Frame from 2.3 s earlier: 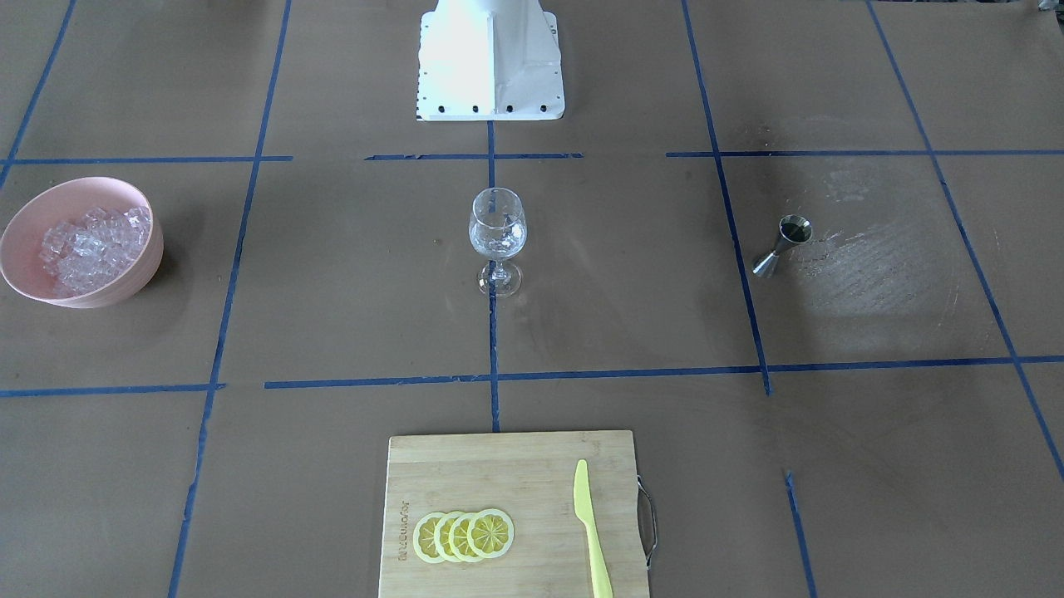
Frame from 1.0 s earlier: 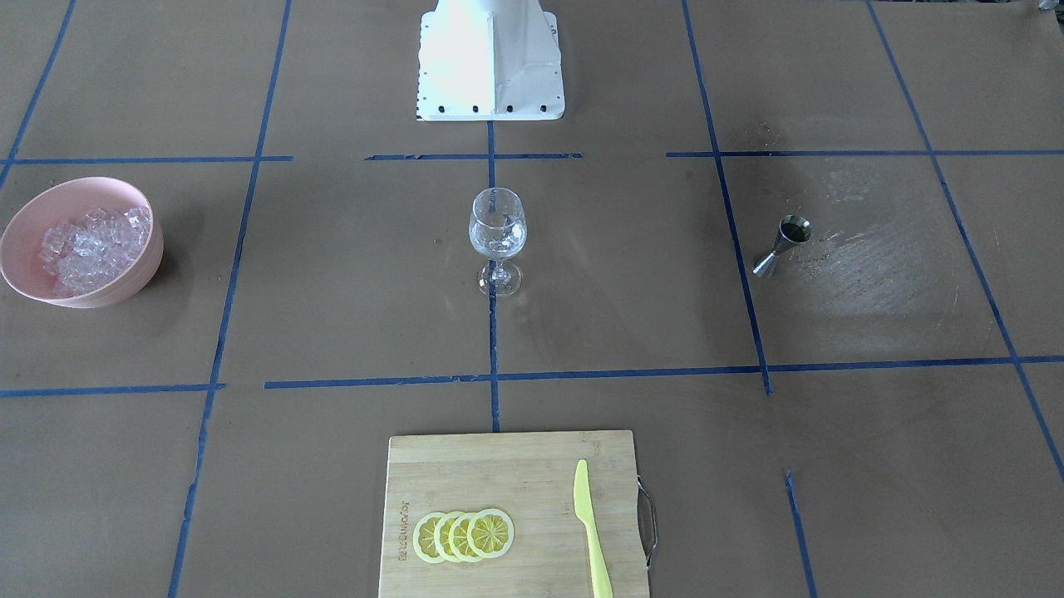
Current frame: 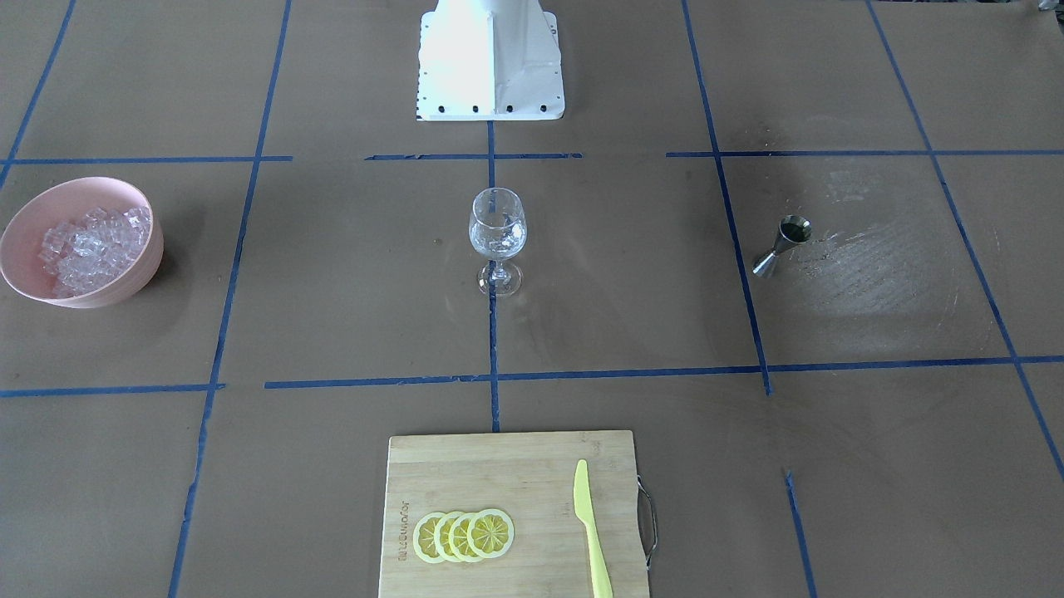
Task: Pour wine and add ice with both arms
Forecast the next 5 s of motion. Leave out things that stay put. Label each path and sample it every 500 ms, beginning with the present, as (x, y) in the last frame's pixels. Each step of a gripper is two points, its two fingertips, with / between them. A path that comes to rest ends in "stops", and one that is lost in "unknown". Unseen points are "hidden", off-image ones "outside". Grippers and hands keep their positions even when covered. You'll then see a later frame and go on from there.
robot's left gripper: outside outside/(1061, 189) (1003, 255)/(943, 230) (898, 251)/(842, 234) (864, 207)/(806, 192) (829, 186)/(774, 172) (819, 191)/(767, 180) (810, 202)/(758, 193) (797, 214)/(745, 206) (802, 223)/(749, 217) (813, 237)/(760, 235)

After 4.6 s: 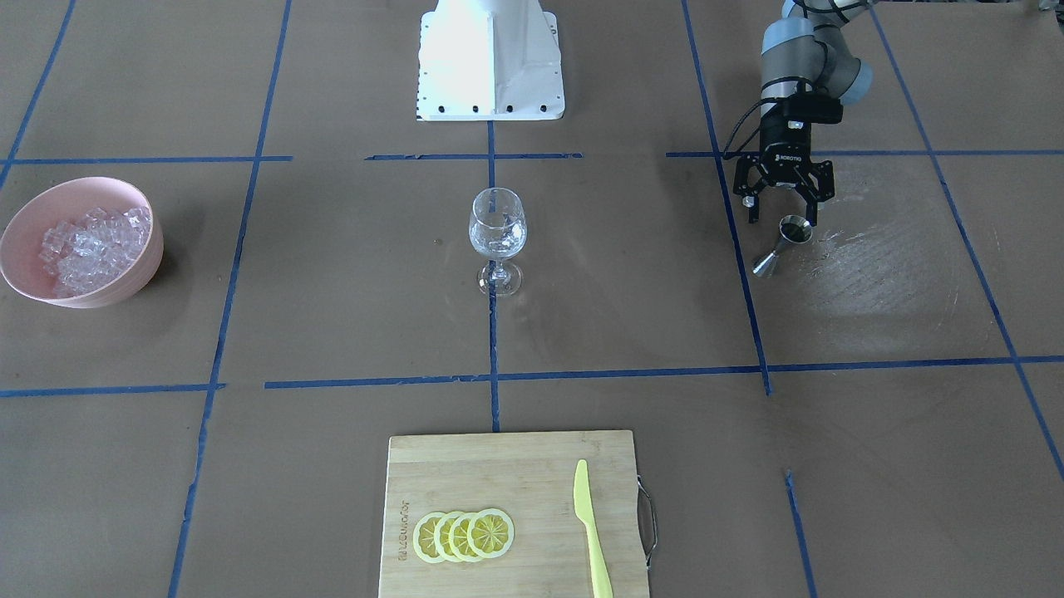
steel jigger: (783, 244) (783, 244) (783, 244) (783, 244) (775, 245) (767, 247) (761, 247) (758, 246) (686, 220) (636, 200) (614, 190)
robot's left gripper: (808, 226)/(755, 222) (810, 241)/(757, 239) (813, 249)/(761, 247) (813, 255)/(762, 255) (803, 260)/(762, 259) (783, 264)/(759, 264) (765, 266)/(752, 265) (763, 264)/(748, 262) (682, 248)/(667, 245) (634, 208)/(616, 205) (616, 195)/(599, 192)

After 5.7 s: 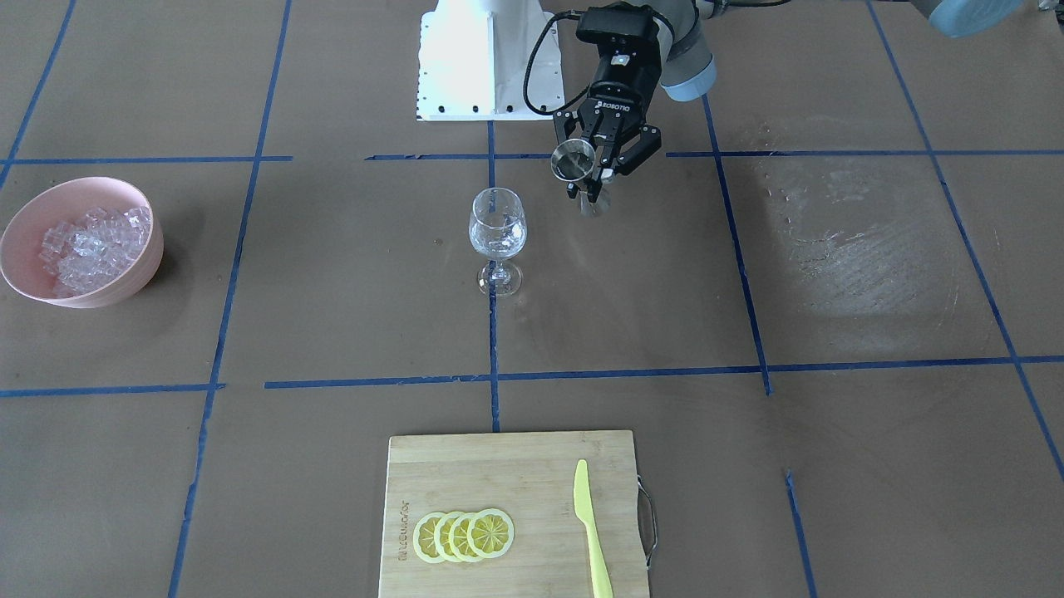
steel jigger: (580, 174) (550, 187) (555, 193) (564, 199) (566, 201) (569, 203) (568, 202) (563, 199) (561, 197) (560, 196) (577, 196)
robot's left gripper: (581, 197)/(566, 193) (552, 206)/(542, 201) (562, 216)/(554, 210) (567, 218)/(559, 213) (578, 232)/(570, 228) (576, 225)/(569, 222) (571, 221)/(566, 219) (566, 217)/(564, 216) (563, 214)/(562, 215) (560, 212)/(560, 213) (574, 215)/(570, 214)

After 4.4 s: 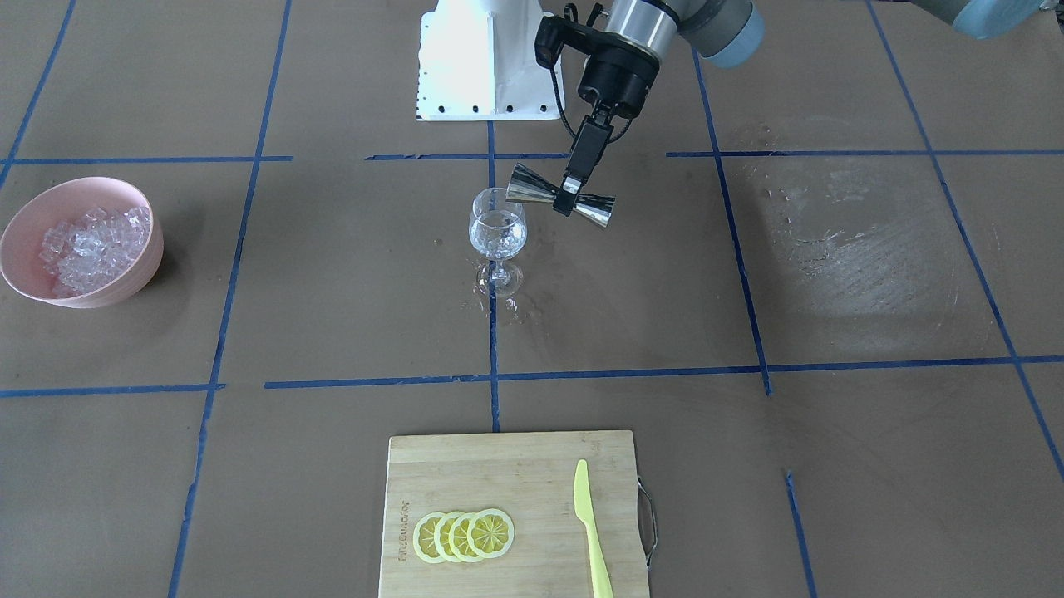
steel jigger: (559, 196) (565, 194) (629, 203) (702, 211) (781, 217) (861, 223) (897, 223) (895, 218) (876, 210) (846, 202) (836, 199)
robot's left gripper: (561, 213)/(561, 214) (563, 211)/(561, 211) (625, 228)/(616, 228) (713, 228)/(701, 228) (820, 226)/(804, 224) (901, 238)/(884, 237) (884, 241)/(869, 238) (895, 233)/(880, 231) (862, 220)/(847, 219) (838, 215)/(825, 212) (833, 214)/(819, 211)

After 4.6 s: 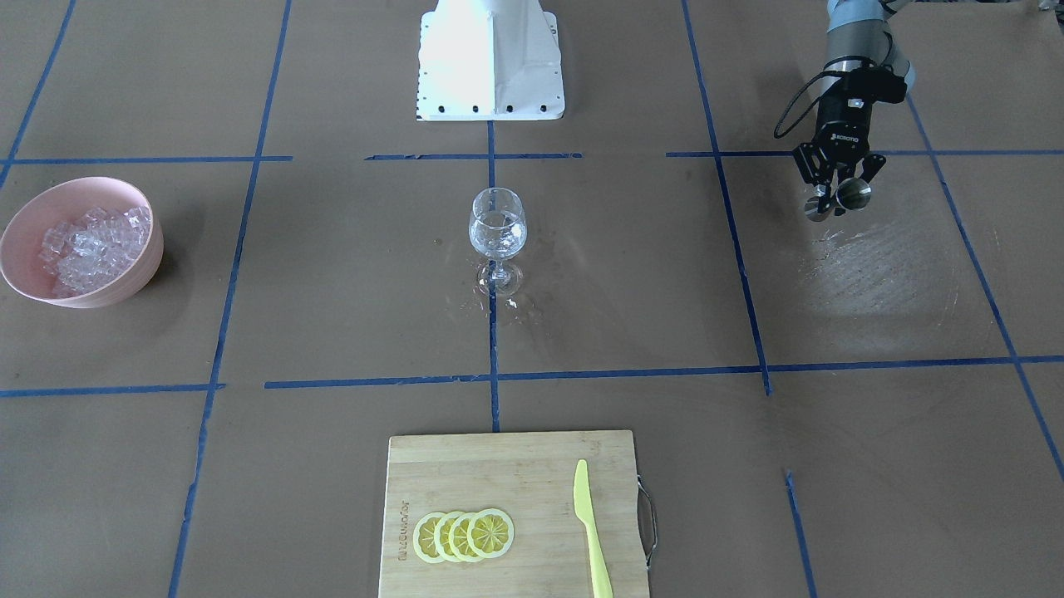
steel jigger: (838, 199) (836, 199) (833, 198) (833, 198) (832, 198) (829, 202) (826, 205) (820, 204) stops
robot's left gripper: (835, 214)/(822, 212) (832, 214)/(819, 211) (832, 213)/(820, 211) (832, 213)/(820, 211) (832, 213)/(819, 211) (831, 213)/(818, 211) (830, 213)/(813, 210) (826, 213)/(808, 210) (819, 215)/(805, 212) (815, 217)/(802, 214) (812, 220)/(798, 217)

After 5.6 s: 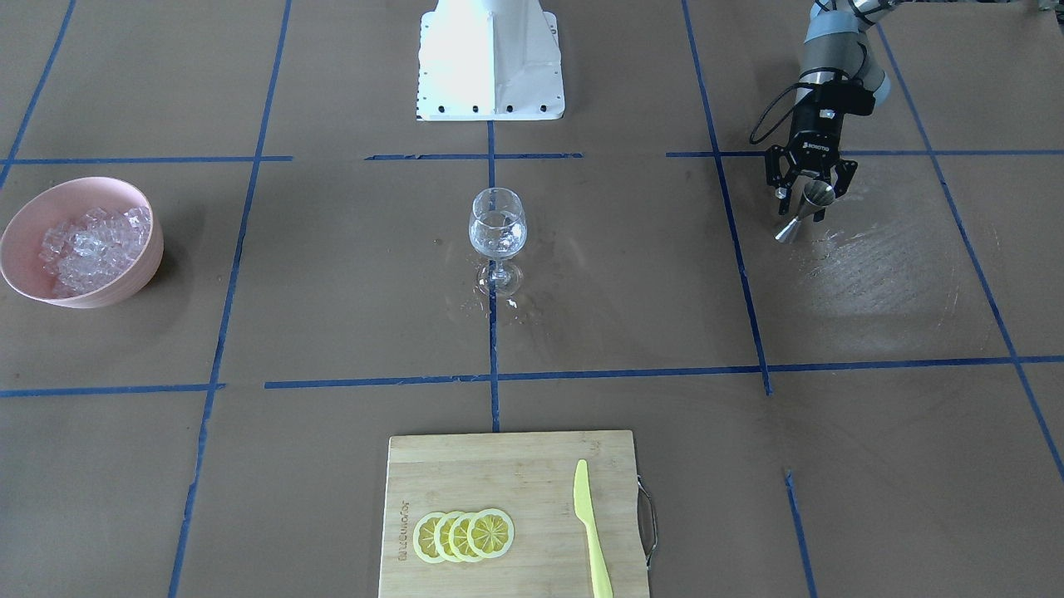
robot's left gripper: (816, 221)/(786, 215) (813, 218)/(780, 210) (825, 209)/(793, 200) (843, 200)/(805, 188) (915, 203)/(857, 188) (996, 244)/(928, 233) (1057, 290)/(983, 279) outside/(1001, 274) stops
robot's right gripper: outside outside outside outside outside outside outside (72, 222)/(8, 232) (127, 224)/(69, 227) (122, 231)/(72, 232) (117, 237)/(82, 238)

